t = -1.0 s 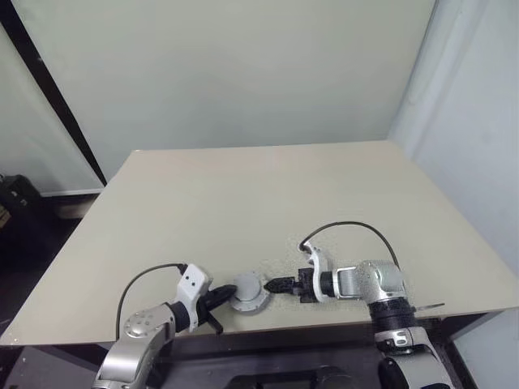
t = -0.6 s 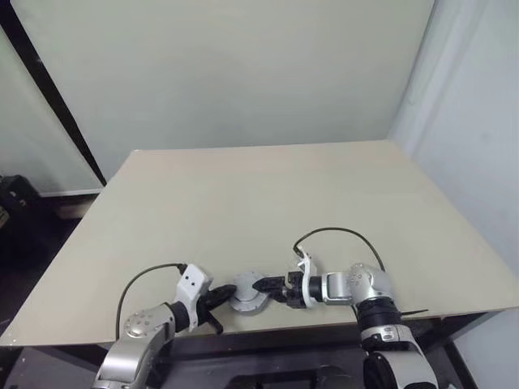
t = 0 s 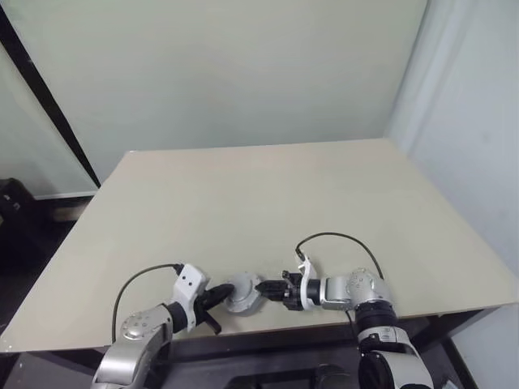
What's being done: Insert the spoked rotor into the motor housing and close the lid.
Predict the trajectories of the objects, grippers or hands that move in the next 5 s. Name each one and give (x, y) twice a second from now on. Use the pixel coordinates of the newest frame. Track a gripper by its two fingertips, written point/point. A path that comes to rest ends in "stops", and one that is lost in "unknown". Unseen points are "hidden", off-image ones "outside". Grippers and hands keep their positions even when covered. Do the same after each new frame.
round gray motor housing with lid: (243, 293) (239, 294) (239, 294) (236, 284) (233, 283) (229, 280) (223, 275) (200, 272) (176, 270) (157, 271) (157, 273)
left gripper: (234, 286)/(220, 331) (209, 275)/(227, 282) (209, 271)/(207, 280) (219, 272)/(216, 282) (232, 270)/(226, 283) (232, 269)/(226, 282) (222, 263)/(219, 279) (200, 258)/(197, 276) (178, 254)/(174, 274) (159, 253)/(157, 275) (178, 257)/(190, 276)
right gripper: (255, 287)/(260, 293) (252, 289)/(258, 295) (253, 288)/(258, 295) (252, 279)/(256, 286) (250, 278)/(254, 285) (247, 271)/(252, 278) (246, 258)/(251, 263) (253, 258)/(252, 270) (261, 259)/(253, 278) (267, 260)/(254, 284) (282, 256)/(266, 276)

